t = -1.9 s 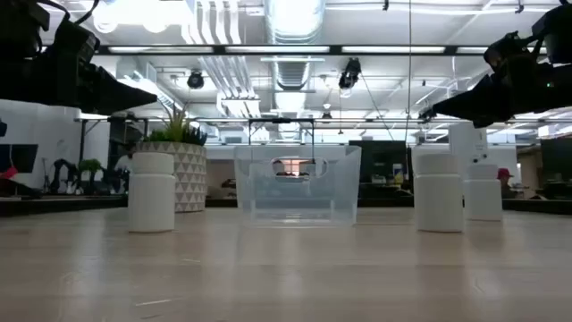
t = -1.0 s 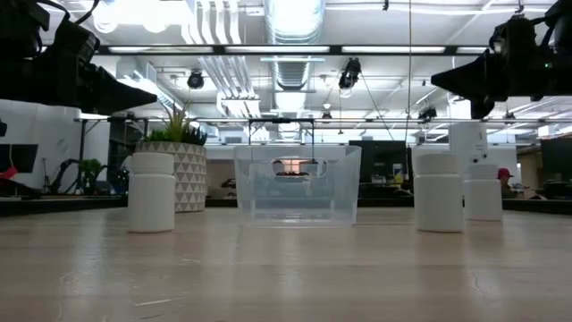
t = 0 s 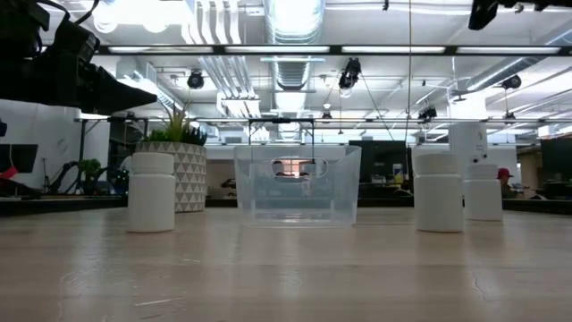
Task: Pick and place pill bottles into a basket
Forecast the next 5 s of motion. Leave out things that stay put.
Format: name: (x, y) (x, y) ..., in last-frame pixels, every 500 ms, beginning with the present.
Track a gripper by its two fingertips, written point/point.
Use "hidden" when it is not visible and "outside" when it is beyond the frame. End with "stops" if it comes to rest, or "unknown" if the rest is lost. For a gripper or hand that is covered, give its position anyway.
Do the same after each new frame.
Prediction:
robot's right gripper: outside (435, 24)/(435, 24) (449, 67)/(449, 67) (463, 94)/(463, 94) (486, 115)/(486, 115) (474, 134)/(474, 134) (475, 142)/(475, 142) (479, 148)/(479, 148) (482, 147)/(472, 149) (492, 151)/(463, 156) (493, 168)/(464, 170)

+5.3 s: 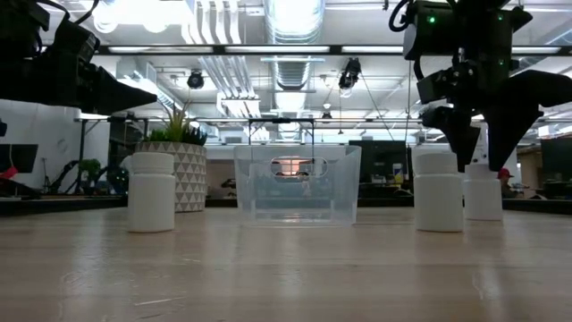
white pill bottle: (483, 192) (483, 192) (483, 192) (484, 189) (464, 171) (414, 145) (364, 120) (347, 140) (330, 159) (318, 176) (318, 184)
robot's right gripper: (491, 171)/(463, 173) (490, 173)/(463, 175) (493, 174)/(471, 176) (491, 174)/(475, 176) (472, 147)/(457, 150) (426, 104)/(415, 110) (367, 104)/(359, 108) (337, 108)/(330, 112) (323, 133)/(316, 136) (318, 166)/(311, 168) (321, 170)/(314, 172)

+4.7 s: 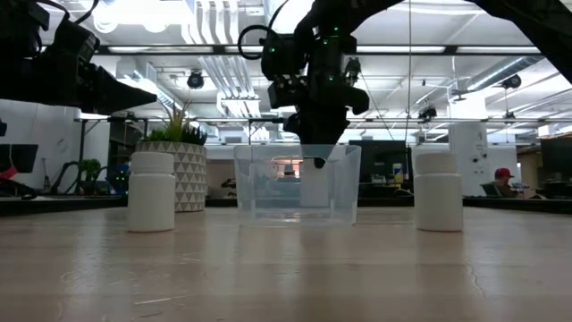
robot's right gripper: (317, 166)/(309, 168) (323, 170)/(314, 173) (329, 171)/(319, 174) (328, 152)/(318, 157) (352, 113)/(341, 123) (400, 36)/(373, 59) (426, 29)/(392, 50) (436, 62)/(401, 80) (441, 97)/(408, 107) (435, 118)/(403, 126) (446, 136)/(413, 144)

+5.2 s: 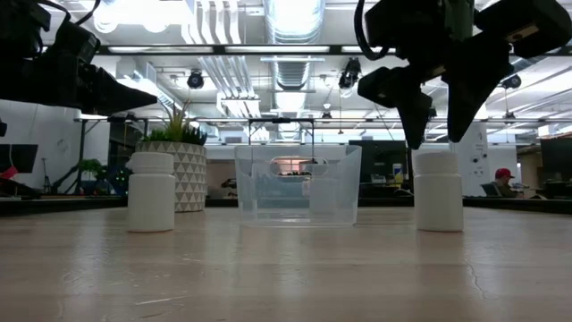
white pill bottle: (438, 192) (439, 192) (439, 192) (425, 169) (388, 109) (345, 85) (331, 114) (320, 150) (324, 176) (327, 186) (327, 185)
robot's right gripper: (449, 141)/(415, 148) (452, 161)/(417, 166) (446, 169)/(417, 172) (448, 163)/(423, 167) (400, 89)/(380, 97) (353, 67)/(338, 73) (336, 96)/(324, 100) (323, 134)/(312, 136) (329, 163)/(317, 165) (328, 169)/(317, 171) (329, 168)/(316, 170)

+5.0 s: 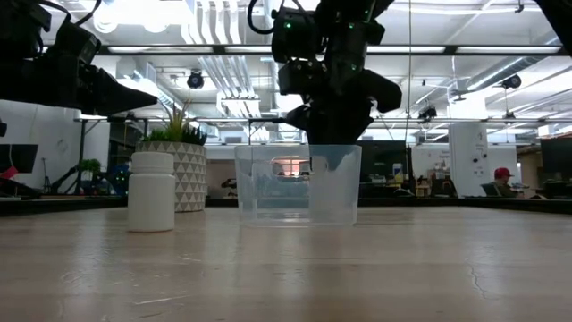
robot's right gripper: (329, 168)/(316, 170) (329, 168)/(315, 170) (329, 168)/(315, 170) (326, 142)/(313, 146) (369, 116)/(348, 129) (477, 87)/(432, 110) outside/(524, 87) outside outside outside outside

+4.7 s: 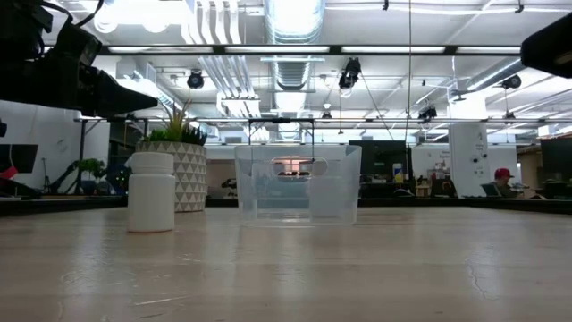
white pill bottle: hidden hidden hidden hidden hidden hidden hidden (335, 118) (333, 147) (331, 149) (329, 155)
robot's right gripper: outside outside outside outside outside/(550, 145) (447, 69)/(422, 79) (375, 61)/(358, 69) (342, 97)/(328, 101) (339, 128)/(325, 131) (340, 126)/(325, 130) (337, 130)/(322, 133)

